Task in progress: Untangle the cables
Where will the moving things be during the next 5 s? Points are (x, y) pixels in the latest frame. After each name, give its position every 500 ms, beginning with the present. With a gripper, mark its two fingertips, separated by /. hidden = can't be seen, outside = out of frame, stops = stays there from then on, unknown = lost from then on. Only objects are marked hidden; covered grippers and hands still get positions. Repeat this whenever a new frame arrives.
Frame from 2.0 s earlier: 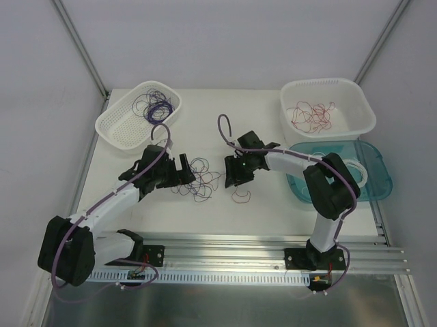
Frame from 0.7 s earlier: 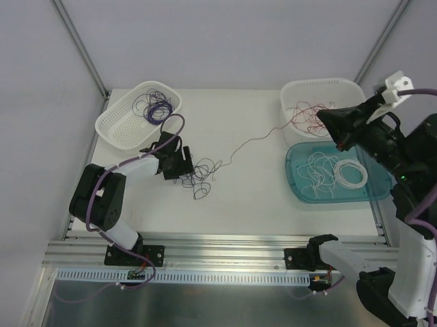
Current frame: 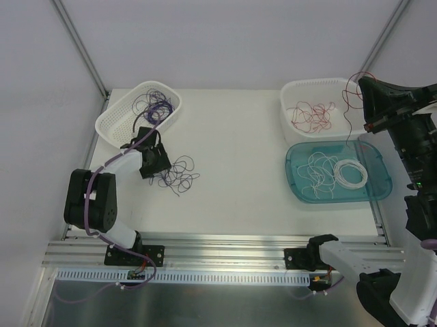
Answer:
thin red cable: (353, 102) (302, 100) (326, 78) (328, 88) (312, 118) hidden (312, 118) stops
long thin purple cable: (175, 174) (179, 172) (183, 171) (184, 171) (184, 171) (184, 171) (197, 174) (209, 177) stops
thin purple cable: (175, 175) (179, 172) (183, 171) (184, 172) (184, 172) (184, 172) (196, 175) (208, 178) stops
short thin purple cable: (175, 176) (179, 174) (183, 173) (184, 173) (184, 173) (184, 173) (196, 177) (208, 179) stops
robot's left gripper: (154, 175)/(168, 169) (157, 168)/(177, 161) (165, 184)/(184, 178) (169, 188)/(188, 181) (172, 183)/(191, 176) (169, 173)/(188, 168) (197, 182)/(216, 183) (200, 186)/(219, 192) (174, 169)/(195, 171) (196, 163)/(213, 165) (203, 168)/(214, 165)
robot's right gripper: (363, 75)/(363, 75) (331, 67)/(331, 67) (350, 38)/(350, 38) (356, 56)/(357, 56) (317, 92)/(336, 101) (255, 125)/(275, 127) (228, 160)/(242, 159) (235, 163)/(246, 160) (233, 171)/(244, 167) (236, 173)/(248, 171) (238, 174)/(250, 172)

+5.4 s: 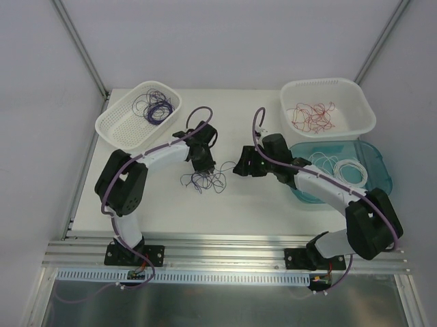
long thin purple cable: (208, 175) (205, 174) (202, 172) (202, 167) (205, 162) (208, 158) (217, 157) (226, 160) (228, 161) (227, 161) (222, 159)
thin purple cable: (207, 176) (204, 175) (201, 174) (200, 171) (197, 169) (191, 167) (196, 169) (208, 172) (211, 173) (212, 171) (217, 165)
short thin purple cable: (206, 178) (203, 176) (200, 175) (198, 174) (195, 172) (191, 168) (196, 169) (208, 173) (211, 174) (212, 172) (216, 166)
robot's left gripper: (210, 173)/(212, 172) (207, 167)/(208, 167) (207, 162)/(207, 162) (203, 152)/(204, 152) (177, 133)/(178, 133) (187, 134)/(190, 134) (188, 153)/(205, 154) (196, 163)/(213, 168) (207, 155)/(221, 168) (221, 153)/(221, 153) (222, 131)/(223, 131)
robot's right gripper: (234, 170)/(244, 170) (220, 169)/(230, 172) (215, 176)/(223, 178) (224, 174)/(224, 174) (242, 156)/(242, 156) (251, 142)/(251, 142) (255, 130)/(255, 130) (259, 132)/(259, 132) (259, 136)/(259, 136) (259, 144)/(259, 144) (256, 154)/(269, 155)

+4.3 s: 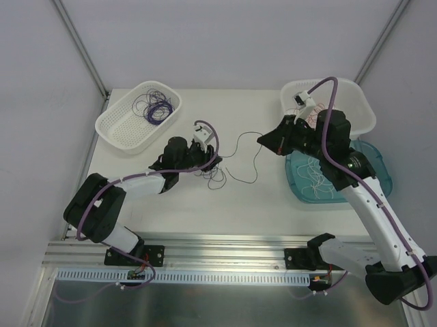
long thin purple cable: (229, 162) (224, 160) (219, 161) (215, 166) (214, 161) (203, 137) (178, 112) (147, 80) (133, 88) (135, 116) (136, 126)
thin purple cable: (211, 173) (215, 167) (217, 165) (214, 171) (214, 170) (223, 170) (228, 172) (231, 173) (231, 173) (230, 172) (234, 161)
short thin purple cable: (211, 174) (215, 168) (216, 167) (214, 173) (214, 172) (229, 174) (236, 176) (240, 178) (239, 177) (236, 176) (227, 169)
robot's left gripper: (218, 154)/(222, 158) (221, 139)/(222, 139) (218, 135)/(218, 135) (217, 137)/(218, 137) (215, 134)/(216, 134) (164, 97)/(165, 97) (134, 62)/(135, 62) (115, 31)/(116, 30) (106, 47)/(107, 47) (119, 104)/(135, 94) (143, 100)/(164, 97)
robot's right gripper: (259, 139)/(259, 139) (257, 149)/(267, 150) (244, 157)/(255, 158) (224, 162)/(231, 163) (224, 167)/(224, 167) (254, 180)/(254, 180) (270, 186)/(270, 186) (267, 182)/(267, 182) (263, 182)/(263, 182) (259, 177)/(259, 177) (254, 153)/(254, 153)

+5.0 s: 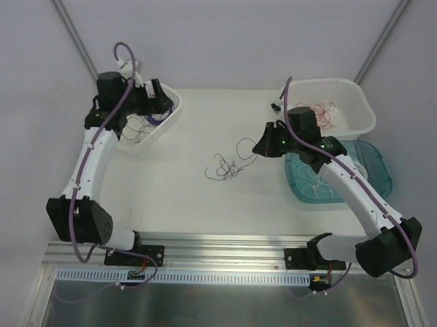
thin purple cable: (234, 160) (242, 154) (241, 157) (238, 156) (232, 153) (228, 146) (227, 141) (166, 102) (126, 83) (131, 102) (139, 121)
short thin purple cable: (226, 169) (232, 176) (233, 177) (230, 174) (231, 182) (226, 171) (224, 167) (237, 177) (251, 180) (256, 171) (250, 159)
robot's left gripper: (151, 103)/(172, 102) (218, 151)/(232, 168) (243, 156)/(247, 161) (238, 144)/(239, 145) (232, 140)/(232, 140) (230, 135)/(231, 135) (228, 130)/(229, 130) (168, 95)/(169, 95) (115, 66)/(116, 66) (116, 83)/(117, 83) (133, 104)/(154, 98)
robot's right gripper: (254, 150)/(254, 150) (255, 136)/(255, 136) (253, 140)/(253, 140) (254, 154)/(263, 156) (243, 171)/(253, 173) (231, 181)/(241, 181) (224, 179)/(228, 178) (239, 191)/(239, 191) (256, 191)/(256, 191) (257, 180)/(257, 180) (251, 168)/(251, 168)

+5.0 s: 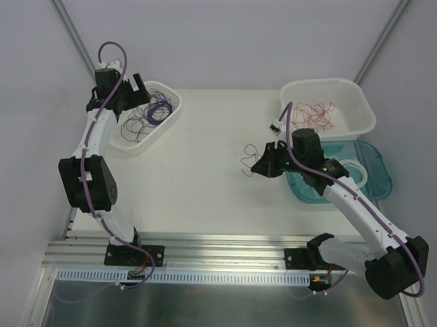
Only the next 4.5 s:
short thin purple cable: (251, 159) (235, 159) (227, 164) (225, 165) (190, 125) (147, 93) (140, 108) (140, 112) stops
robot's left gripper: (130, 103)/(151, 96) (199, 125)/(215, 130) (217, 147)/(224, 151) (223, 151)/(223, 151) (187, 109)/(188, 109) (141, 75)/(142, 75) (117, 99)/(134, 90) (116, 120)/(135, 108) (116, 147)/(138, 139) (96, 210)/(125, 200)
robot's right gripper: (252, 169)/(252, 169) (237, 169)/(237, 169) (229, 173)/(229, 173) (229, 175)/(229, 175) (232, 185)/(241, 178) (239, 189)/(255, 179) (243, 185)/(260, 175) (262, 180)/(285, 177) (321, 176)/(351, 182) (357, 210)/(386, 213)

